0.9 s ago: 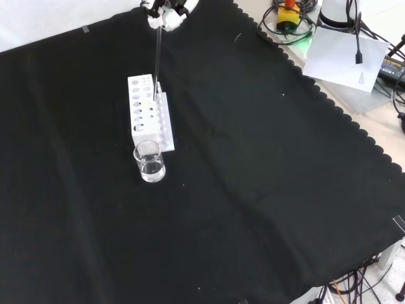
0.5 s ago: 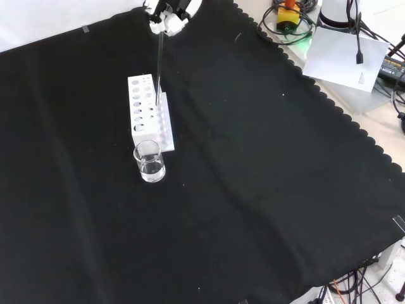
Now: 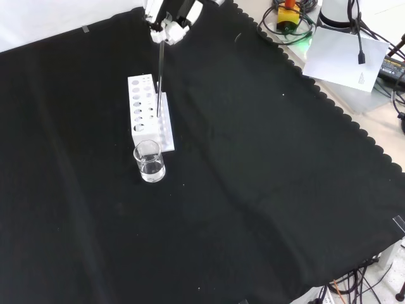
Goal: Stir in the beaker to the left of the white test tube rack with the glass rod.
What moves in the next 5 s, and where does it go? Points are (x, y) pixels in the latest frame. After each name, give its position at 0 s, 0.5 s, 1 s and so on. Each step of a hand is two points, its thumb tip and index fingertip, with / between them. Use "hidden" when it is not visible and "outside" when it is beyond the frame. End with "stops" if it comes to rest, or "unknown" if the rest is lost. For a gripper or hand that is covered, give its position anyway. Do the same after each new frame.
glass stirring rod: (161, 75) (155, 95) (146, 107) (142, 120) (146, 131) (145, 138) (141, 136) (144, 134) (147, 140) (141, 136) (148, 129)
five-fingered robot hand: (168, 41)/(159, 39) (161, 60)/(152, 60) (151, 74)/(142, 75) (146, 86)/(137, 88) (150, 99)/(140, 101) (148, 108)/(139, 110) (144, 105)/(135, 108) (146, 103)/(137, 106) (151, 111)/(142, 115) (145, 106)/(136, 109) (153, 97)/(144, 101)

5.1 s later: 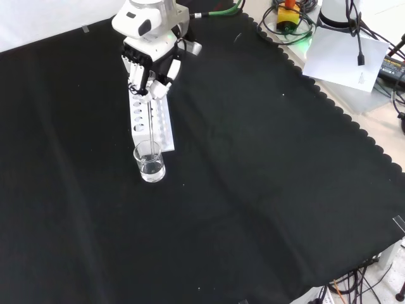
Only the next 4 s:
glass stirring rod: (151, 127) (152, 139) (143, 138) (146, 133) (150, 137) (145, 138) (147, 132) (151, 135) (146, 135)
five-fingered robot hand: (155, 95)/(146, 99) (156, 109)/(147, 113) (146, 107)/(137, 110) (150, 101)/(141, 105) (154, 106)/(145, 109) (148, 107)/(139, 111) (150, 101)/(141, 104) (155, 103)/(146, 107) (151, 104)/(142, 108)

